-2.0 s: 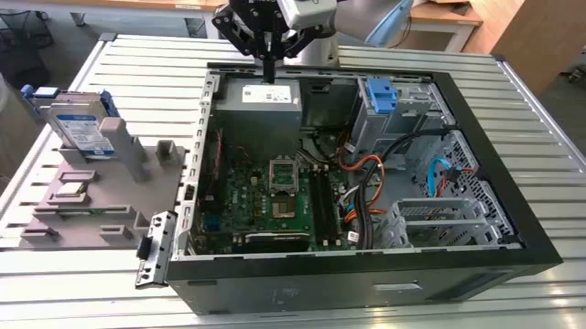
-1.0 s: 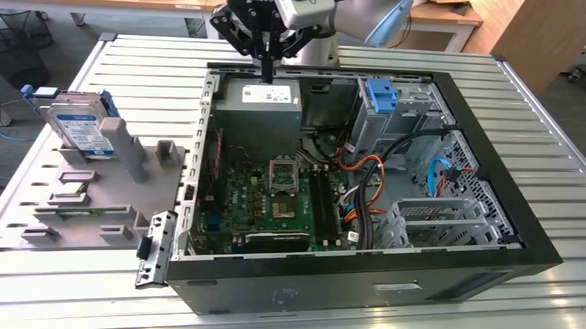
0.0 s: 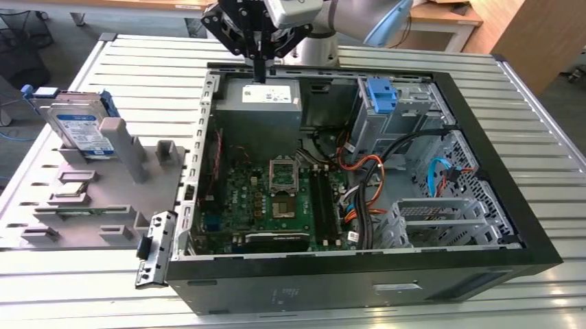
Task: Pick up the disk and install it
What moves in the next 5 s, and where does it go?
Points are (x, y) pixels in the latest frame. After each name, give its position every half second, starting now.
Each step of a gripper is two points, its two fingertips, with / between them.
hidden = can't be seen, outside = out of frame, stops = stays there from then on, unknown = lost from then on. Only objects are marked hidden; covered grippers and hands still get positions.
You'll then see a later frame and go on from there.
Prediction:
gripper: (263, 81)/(263, 81) (259, 81)/(259, 81) (258, 81)/(258, 81) (257, 81)/(257, 81) (255, 81)/(255, 81) (254, 81)/(253, 81) (252, 81)/(252, 81) (250, 81)/(250, 81) (248, 81)/(248, 81) (246, 81)/(245, 81) (243, 81)/(243, 81)

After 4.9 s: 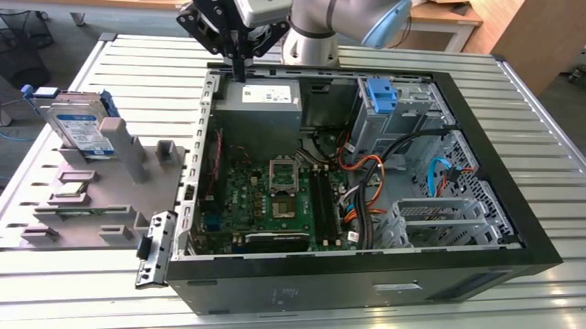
gripper: (244, 81)/(243, 81) (241, 81)/(241, 81) (238, 81)/(238, 81) (236, 81)/(235, 81) (235, 81)/(235, 81) (234, 81)/(234, 81) (233, 81)/(233, 81) (231, 81)/(231, 81) (229, 81)/(228, 81) (226, 81)/(225, 81) (223, 81)/(223, 81)

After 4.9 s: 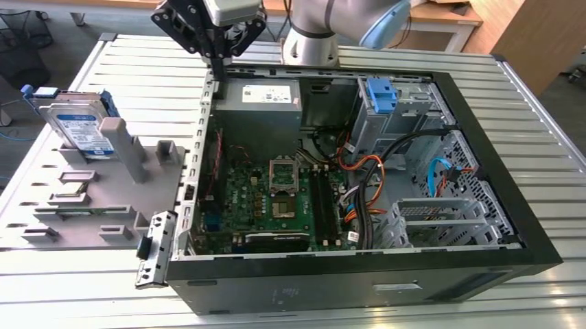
gripper: (224, 81)/(223, 81) (221, 81)/(221, 81) (218, 81)/(218, 81) (216, 81)/(215, 80) (215, 80)/(214, 80) (215, 80)/(214, 80) (213, 81)/(213, 81) (213, 81)/(212, 80) (212, 81)/(212, 80) (209, 80)/(209, 80) (205, 80)/(205, 80)

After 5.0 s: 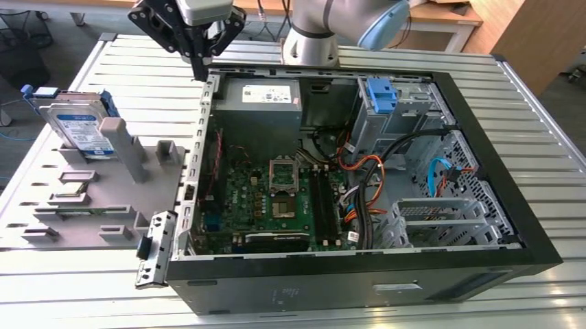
gripper: (205, 80)/(205, 80) (201, 80)/(200, 80) (197, 80)/(197, 80) (194, 80)/(194, 80) (192, 80)/(192, 80) (191, 80)/(191, 80) (191, 80)/(191, 80) (189, 80)/(189, 80) (185, 80)/(184, 80) (179, 81)/(179, 81) (173, 81)/(172, 81)

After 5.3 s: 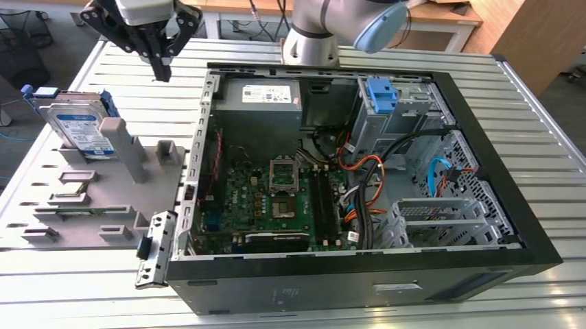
gripper: (167, 81)/(167, 81) (159, 81)/(159, 81) (151, 82)/(151, 82) (144, 82)/(143, 82) (136, 83)/(136, 82) (131, 83)/(130, 83) stops

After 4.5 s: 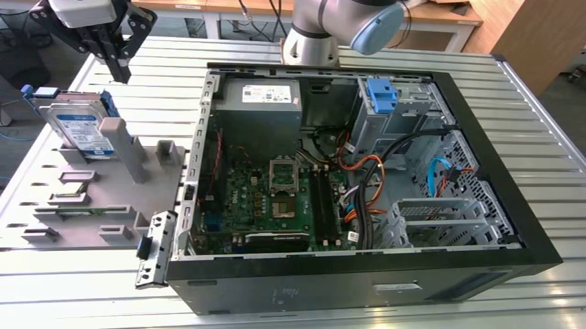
gripper: (127, 83)/(126, 83) (127, 83)/(126, 83) (126, 83)/(125, 83) (125, 83)/(125, 83) (124, 83)/(124, 83) (119, 83)/(119, 83) (114, 83)/(114, 83) (111, 83)/(110, 83) (107, 84)/(106, 84) (103, 84)/(102, 84) (98, 84)/(97, 84)

